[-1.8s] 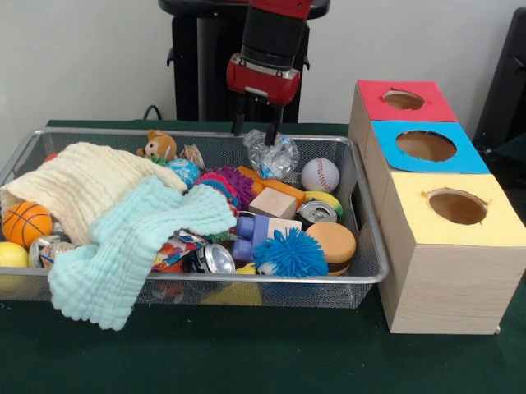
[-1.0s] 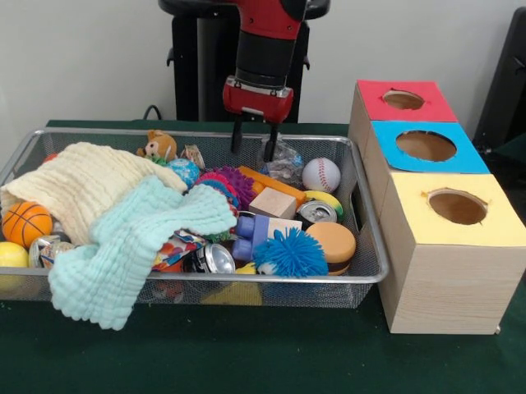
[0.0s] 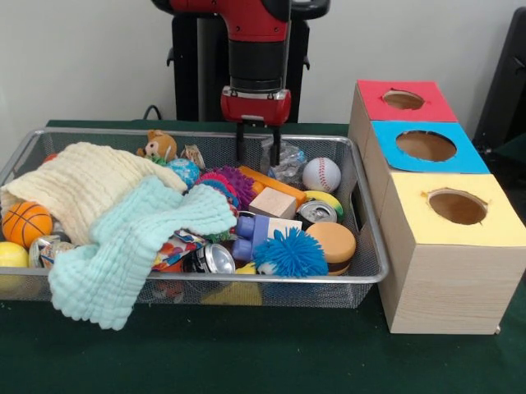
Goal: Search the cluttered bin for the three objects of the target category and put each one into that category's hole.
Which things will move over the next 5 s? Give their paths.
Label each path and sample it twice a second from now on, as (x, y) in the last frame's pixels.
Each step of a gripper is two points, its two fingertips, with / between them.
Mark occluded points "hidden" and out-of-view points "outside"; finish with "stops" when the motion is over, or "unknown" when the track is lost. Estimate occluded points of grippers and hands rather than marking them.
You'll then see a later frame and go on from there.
crushed clear plastic bottle: (284, 163) (285, 163) (288, 164) (287, 164) (289, 164) (293, 163) stops
gripper: (266, 164)/(242, 162) (270, 164)/(246, 162) (283, 165)/(258, 164) (290, 168)/(265, 167) (283, 169)/(268, 168) (282, 170)/(279, 170) (304, 162)/(304, 162) (312, 131)/(312, 131) (320, 120)/(317, 120) (319, 125)/(291, 123) (322, 132)/(295, 130)

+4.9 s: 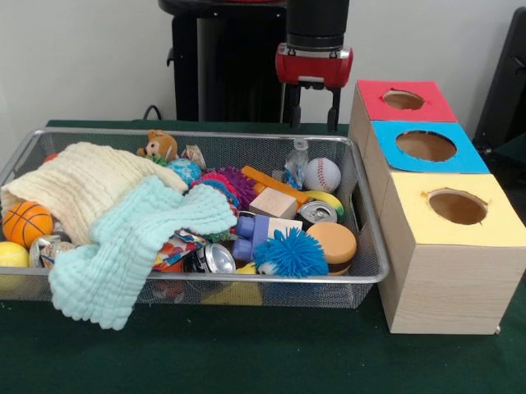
gripper: (323, 130)/(296, 128) (322, 137)/(295, 135) (315, 141)/(289, 139) (300, 142)/(275, 140) (292, 151)/(267, 149) (291, 154)/(267, 152) (292, 154)/(267, 152) (297, 154)/(272, 152) (304, 155)/(279, 153) (308, 160)/(283, 159) (304, 162)/(279, 160)

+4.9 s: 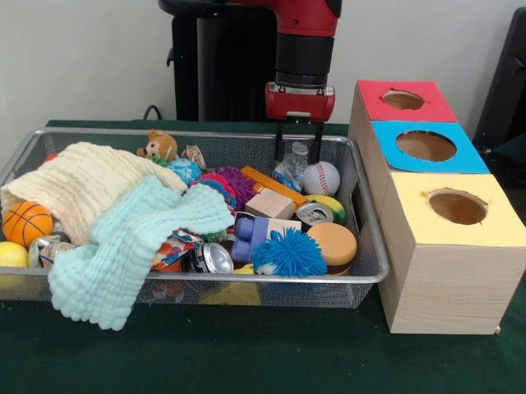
crushed clear plastic bottle: (292, 168) (286, 169) (286, 169) (287, 169) (288, 165) (295, 151) (315, 139) (336, 132) (362, 127) (380, 118) (408, 108)
gripper: (306, 162)/(281, 160) (298, 163)/(273, 161) (288, 168)/(280, 167) (292, 172)/(284, 171) (295, 167)/(287, 166) (298, 148)/(289, 147) (318, 132)/(308, 131) (344, 123)/(333, 122) (367, 122)/(357, 121) (392, 114)/(382, 113) (417, 99)/(406, 97)

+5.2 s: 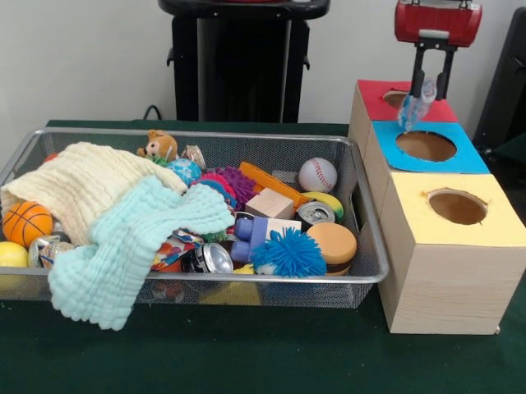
crushed clear plastic bottle: (417, 105) (425, 105) (420, 109) (418, 112) (431, 110) (429, 113) (417, 119) (406, 124) (405, 135) (412, 144) (418, 145)
gripper: (427, 98)/(417, 96) (437, 100)/(427, 98) (430, 109)/(419, 107) (424, 115)/(414, 113) (453, 106)/(443, 105) (462, 107)/(451, 106) (424, 119)/(412, 117) (419, 122)/(407, 120) (416, 131)/(404, 129) (425, 153)/(413, 152) (433, 159)/(421, 157)

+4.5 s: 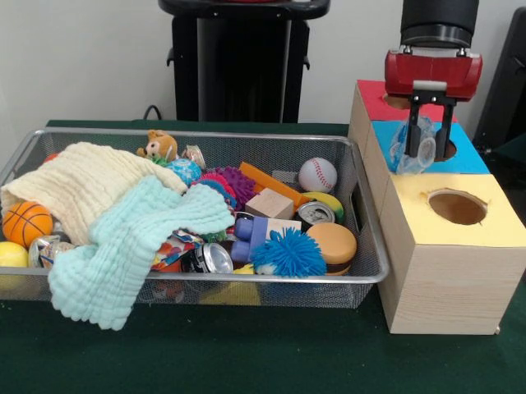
crushed clear plastic bottle: (413, 145) (420, 145) (439, 145) (444, 145) (443, 144) (443, 144) (443, 144) (447, 142) (449, 133) (439, 130) (436, 132)
gripper: (426, 155)/(414, 154) (434, 158)/(422, 157) (456, 157)/(444, 157) (459, 157)/(447, 156) (456, 155)/(444, 155) (455, 155)/(443, 155) (455, 155)/(443, 155) (457, 150)/(445, 150) (460, 140)/(449, 139) (448, 138)/(438, 136) (452, 139)/(427, 136)

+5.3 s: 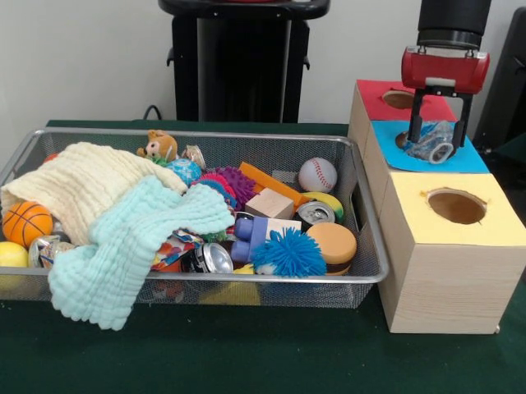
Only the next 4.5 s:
crushed clear plastic bottle: (429, 142) (429, 142) (428, 142) (427, 140) (427, 128) (420, 99) (394, 97) (376, 86) (400, 92) (429, 130)
gripper: (446, 145)/(414, 141) (446, 145)/(414, 141) (443, 140)/(434, 139) (440, 139)/(433, 138) (441, 110)/(434, 109) (431, 82)/(425, 81) (403, 81)/(398, 80) (384, 66)/(378, 65) (403, 66)/(397, 65) (430, 84)/(425, 84)

